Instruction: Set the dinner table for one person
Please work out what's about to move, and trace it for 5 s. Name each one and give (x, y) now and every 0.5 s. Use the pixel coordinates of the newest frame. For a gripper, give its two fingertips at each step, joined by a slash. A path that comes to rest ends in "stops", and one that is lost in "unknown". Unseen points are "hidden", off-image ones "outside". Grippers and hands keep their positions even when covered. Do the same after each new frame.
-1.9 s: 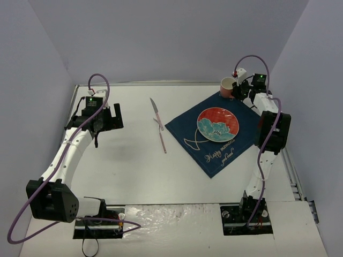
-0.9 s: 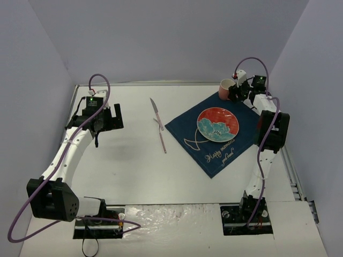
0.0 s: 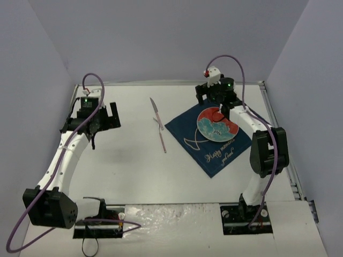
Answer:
pink-handled fork: (161, 135) (161, 135) (161, 135) (162, 135) (159, 142) (156, 151) (155, 156) stops
robot's left gripper: (99, 127)/(119, 123) (97, 126)/(116, 121) (96, 126)/(116, 121) (96, 126)/(116, 121) (96, 126)/(116, 121) (96, 126)/(116, 121) (96, 126)/(116, 121) (105, 137)/(123, 133) (100, 136)/(119, 132) (97, 136)/(116, 131) (96, 136)/(116, 131)
robot's right gripper: (197, 97)/(212, 89) (157, 129)/(171, 122) (155, 131)/(165, 127) (158, 129)/(159, 128) (156, 136)/(157, 136) (150, 151)/(153, 150) (157, 145)/(162, 142) (161, 147)/(167, 141) (157, 160)/(162, 154) (144, 152)/(149, 146) (146, 148)/(146, 147)

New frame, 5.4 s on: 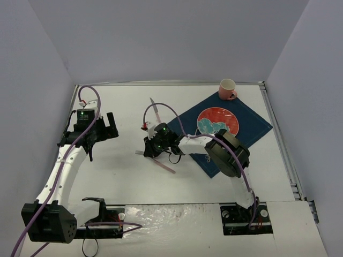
pink-handled fork: (155, 161) (157, 160) (161, 157) (163, 156) (162, 156) (162, 154) (162, 152) (162, 150) (163, 147) (162, 146) (162, 144)
robot's left gripper: (98, 136)/(117, 131) (100, 136)/(119, 132) (103, 136)/(121, 133) (121, 142)/(137, 139) (136, 136)/(147, 135) (138, 137)/(147, 135) (143, 134)/(148, 132) (145, 133)/(147, 133) (145, 130)/(146, 130) (143, 130)/(144, 130) (143, 125)/(143, 125)
robot's right gripper: (145, 155)/(145, 155) (144, 155)/(147, 152) (150, 145)/(151, 145) (152, 149)/(152, 149) (151, 148)/(151, 148) (150, 145)/(150, 145) (149, 141)/(149, 142) (148, 139)/(148, 140) (148, 137)/(149, 139) (151, 128)/(156, 122) (159, 142)/(167, 131)

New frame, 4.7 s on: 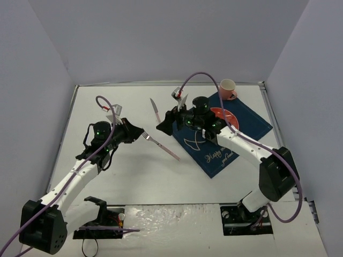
pink-handled fork: (161, 146) (162, 141) (163, 143) (165, 142) (186, 140) (195, 145) stops
robot's left gripper: (142, 129)/(143, 129) (143, 124)/(144, 124) (145, 125)/(146, 125) (145, 125)/(147, 125) (115, 119)/(135, 115) (94, 132)/(115, 127) (92, 132)/(113, 127) stops
robot's right gripper: (156, 127)/(166, 117) (160, 147)/(167, 137) (161, 144)/(165, 138) (163, 142)/(164, 140) (188, 139)/(189, 138) (197, 146)/(198, 145) (197, 146)/(198, 145) (188, 141)/(197, 135) (159, 121)/(169, 114) (153, 120)/(162, 115) (155, 118)/(160, 115)

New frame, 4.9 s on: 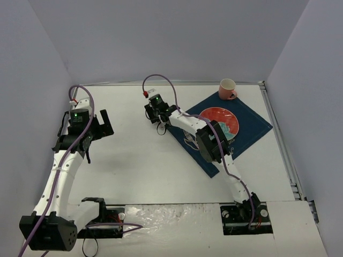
pink-handled knife: (156, 114) (157, 114) (163, 111) hidden (248, 119) (248, 117) (247, 113) stops
robot's right gripper: (154, 119)/(160, 115) (157, 115)/(159, 114) (163, 114)/(164, 113) (216, 104)/(218, 103) (246, 113)/(247, 112) (248, 121)/(249, 120) (246, 116)/(247, 115) (245, 114)/(246, 113) (244, 115)/(250, 109) (256, 94)/(276, 87) (262, 107)/(291, 110)

